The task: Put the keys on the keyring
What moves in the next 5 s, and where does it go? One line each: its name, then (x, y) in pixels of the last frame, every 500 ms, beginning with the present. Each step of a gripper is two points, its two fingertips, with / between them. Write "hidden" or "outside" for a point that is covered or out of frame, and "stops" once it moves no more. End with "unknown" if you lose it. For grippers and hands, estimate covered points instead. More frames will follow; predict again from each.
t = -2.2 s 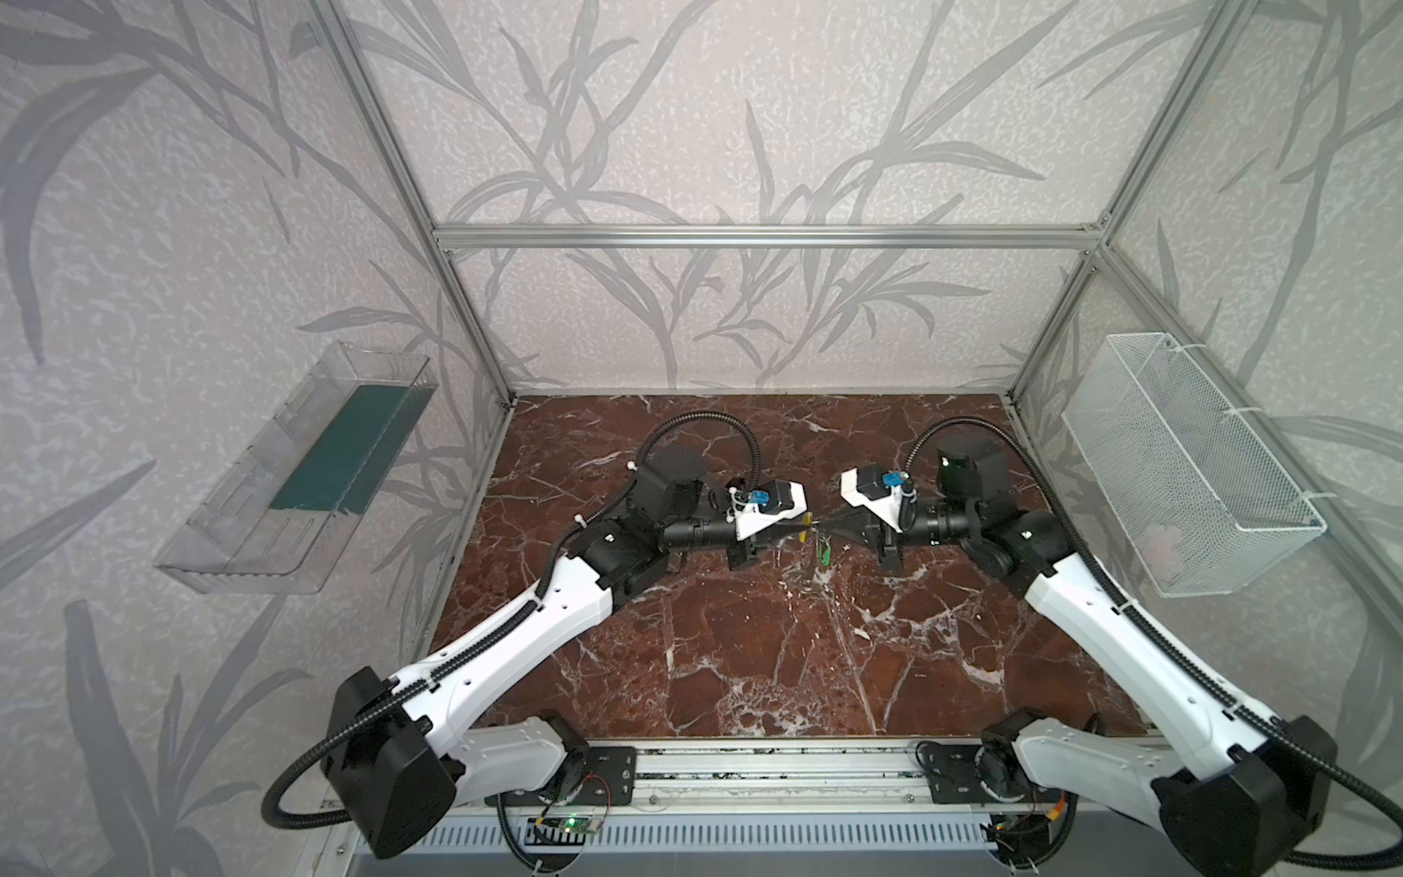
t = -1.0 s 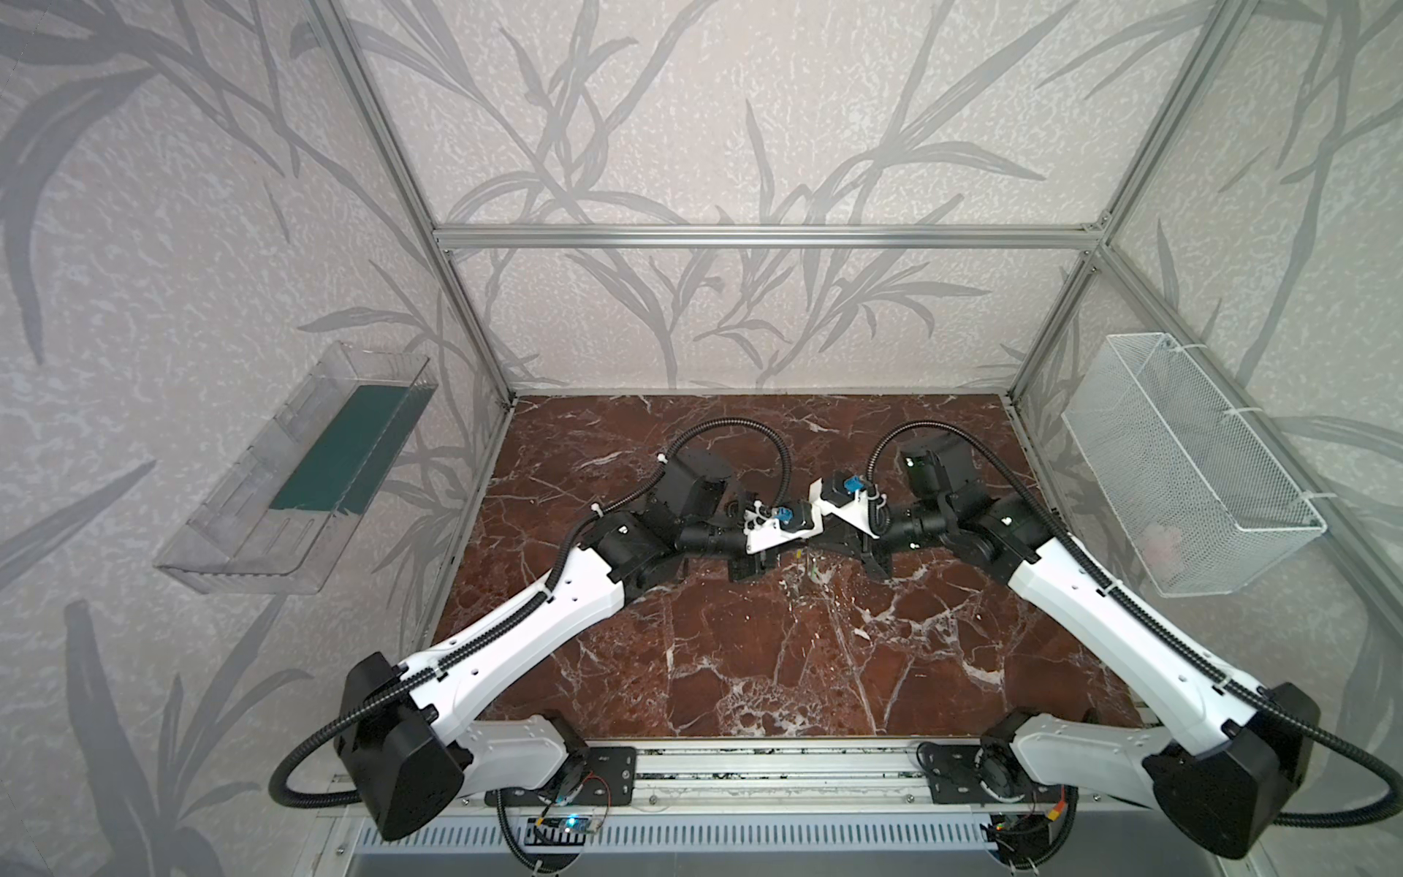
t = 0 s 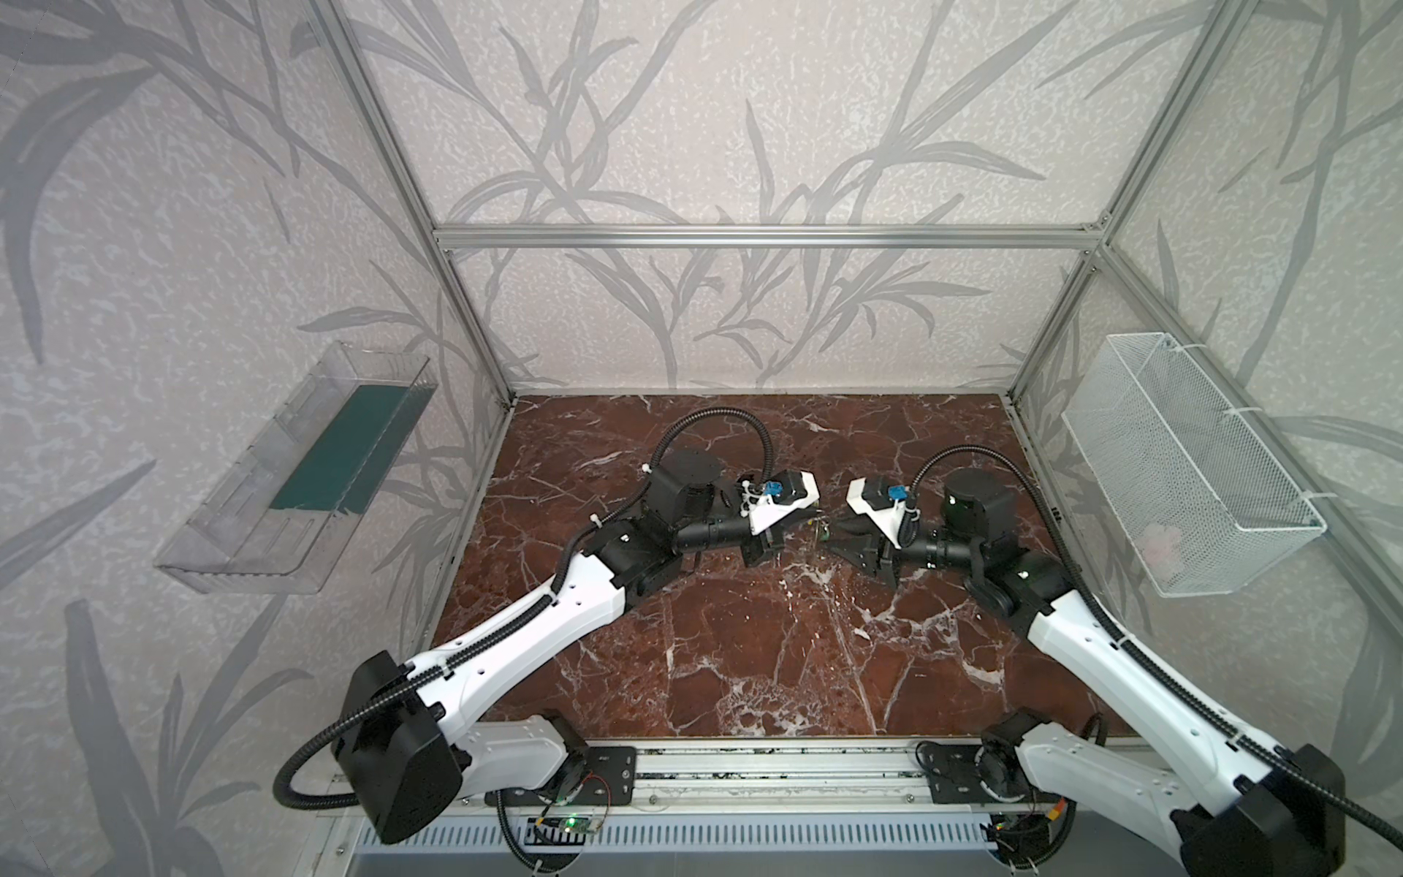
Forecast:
green-tagged key: (822, 533) hidden hidden hidden hidden (838, 532) (840, 530) (844, 553) hidden hidden hidden
right gripper: (818, 539)/(818, 548) (816, 526)/(815, 533) (834, 534)/(833, 541) (849, 536)/(849, 545) (845, 518)/(845, 528) (842, 502)/(842, 513) (841, 507)/(841, 514) (837, 527)/(837, 533) (832, 531)/(832, 538) (845, 540)/(844, 549) (853, 515)/(850, 535)

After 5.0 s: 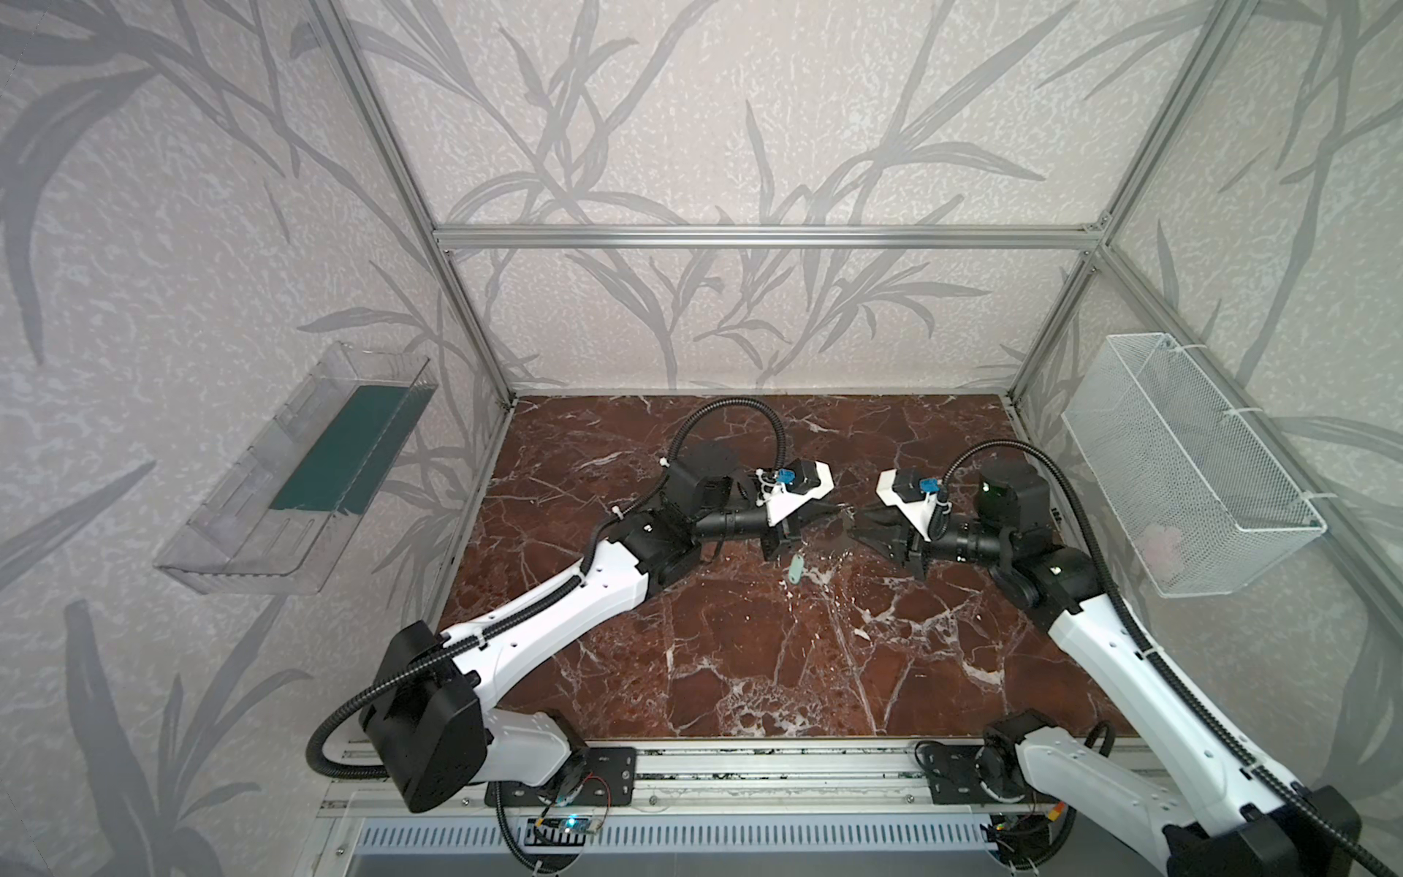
yellow key tag: hidden hidden (840, 509) (830, 487) (838, 504) (844, 520) (838, 524) (828, 528) hidden hidden (813, 550)
green-tagged key: hidden hidden (846, 517) (851, 508) (857, 513) (855, 525) (854, 528) (855, 526) (849, 536) (847, 551) (845, 555)
right gripper: (853, 515)/(850, 535) (854, 512)/(850, 536) (855, 509)/(850, 537) (852, 509)/(849, 523) (846, 520)/(844, 529) (872, 501)/(868, 519) (876, 494)/(873, 510) (862, 501)/(862, 509) (850, 511)/(850, 518) (842, 527)/(842, 534) (837, 531)/(837, 538)

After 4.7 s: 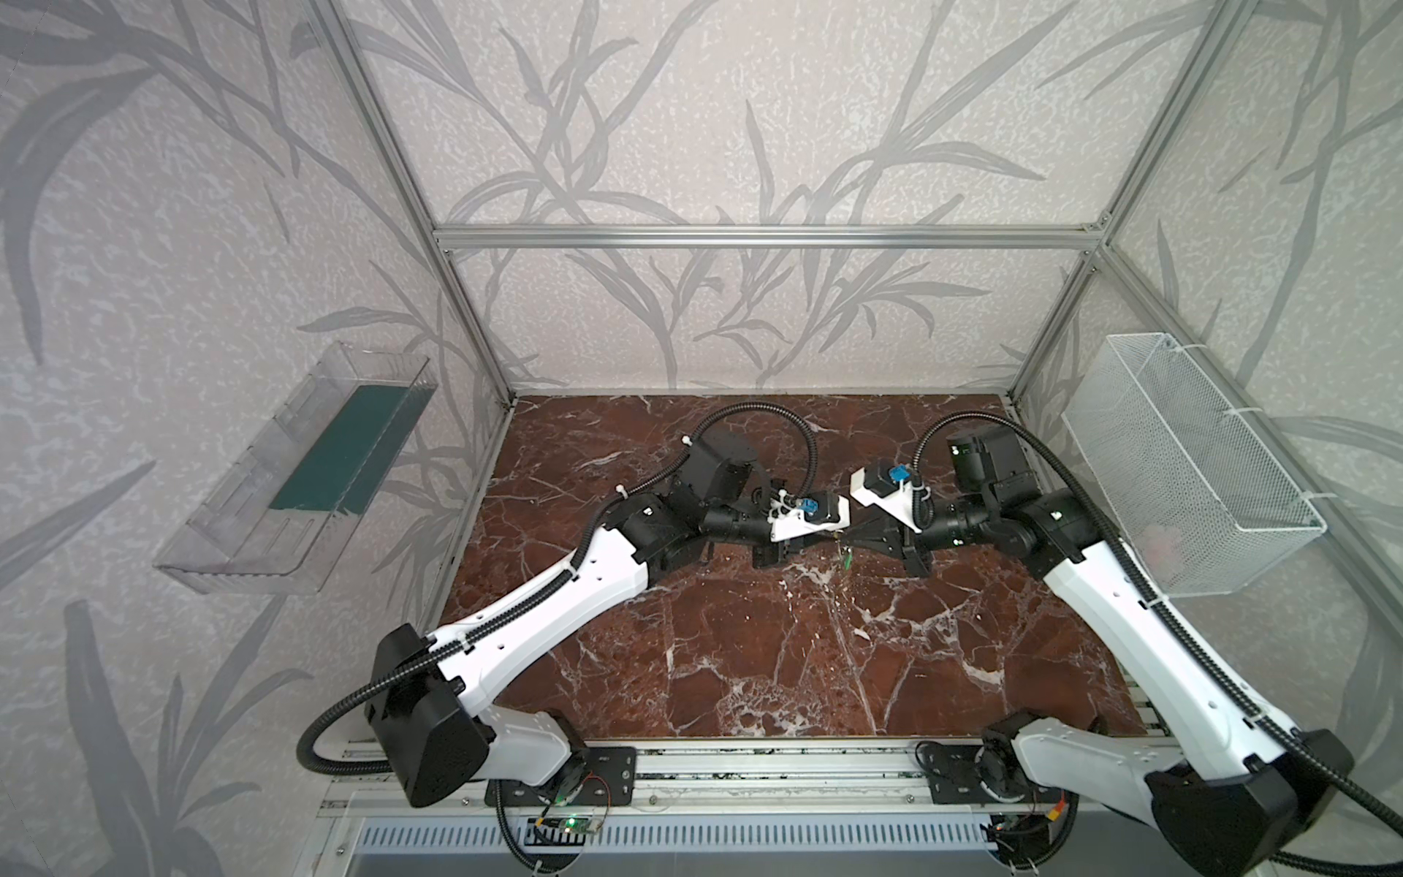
large metal keyring: (829, 555) (829, 557) (831, 542) (829, 517) (829, 511) (830, 509) (831, 514) (819, 529) (795, 541) (777, 549) (796, 568)
yellow key tag: hidden (813, 550) (824, 533) (850, 485) (831, 511) hidden hidden hidden (777, 534) (780, 528) (807, 553)
green-tagged key: (846, 557) (844, 555) (844, 535) (857, 506) (845, 500) (846, 500) (847, 503) (825, 506) hidden hidden (844, 594)
left gripper: (842, 531)/(842, 537) (842, 531)/(842, 537) (846, 513)/(846, 520) (850, 487)/(853, 493) (856, 481)/(856, 487) (857, 478)/(857, 485) (855, 485)/(855, 492) (817, 490)/(818, 499) (738, 489)/(743, 498) (668, 497)/(679, 503) (620, 513)/(636, 515)
right gripper: (840, 533)/(840, 539) (835, 531)/(835, 537) (859, 546)/(859, 555) (857, 502)/(848, 522) (859, 500)/(857, 510) (853, 503)/(851, 511) (850, 503)/(849, 511) (826, 502)/(826, 512) (802, 512)/(804, 524) (806, 539)/(811, 550) (868, 572)/(877, 585)

